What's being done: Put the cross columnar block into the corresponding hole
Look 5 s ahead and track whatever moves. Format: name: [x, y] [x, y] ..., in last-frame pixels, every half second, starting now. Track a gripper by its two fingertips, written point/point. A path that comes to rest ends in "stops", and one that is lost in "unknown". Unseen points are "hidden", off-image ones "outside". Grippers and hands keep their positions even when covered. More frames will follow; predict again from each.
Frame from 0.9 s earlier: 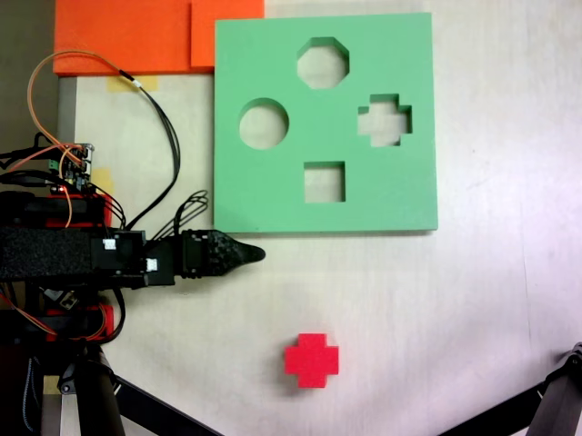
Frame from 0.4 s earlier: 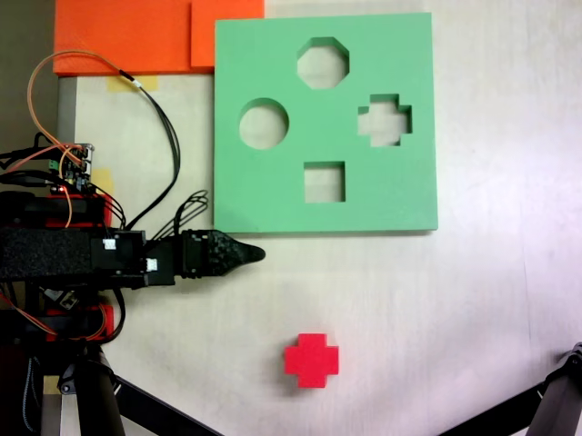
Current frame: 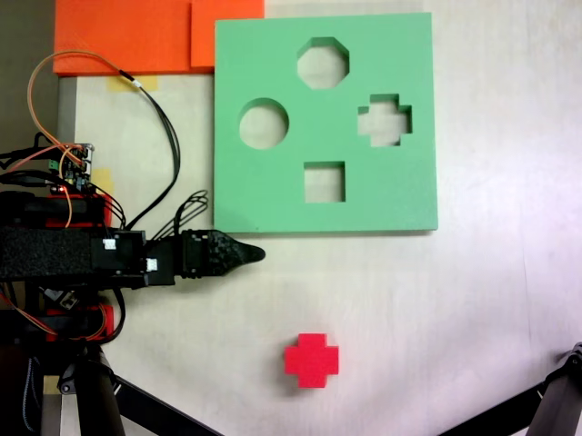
red cross-shaped block: [312, 361] [312, 361] [312, 361] [312, 361] [312, 361] [312, 361] [314, 357] [309, 350] [294, 339] [296, 267] [326, 186]
gripper: [263, 247]/[227, 252] [263, 273]/[227, 267] [242, 327]/[220, 294] [268, 372]/[221, 296] [337, 401]/[277, 316] [352, 394]/[291, 314] [349, 380]/[295, 313] [328, 364]/[287, 312] [312, 353]/[275, 302] [311, 288]/[260, 249] [336, 175]/[276, 156]

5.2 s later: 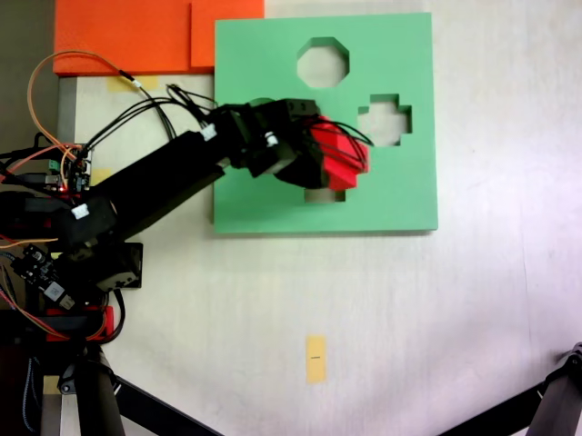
red cross-shaped block: [338, 153] [367, 128] [375, 114] [380, 110] [381, 110] [383, 112] stops
gripper: [362, 158]/[303, 139] [395, 134]/[338, 116] [408, 109]/[350, 93] [406, 111]/[349, 95] [406, 110]/[350, 95] [409, 111]/[353, 96] [422, 117]/[366, 101] [431, 121]/[372, 103] [410, 105]/[308, 85] [344, 223]/[280, 211] [314, 271]/[270, 259]

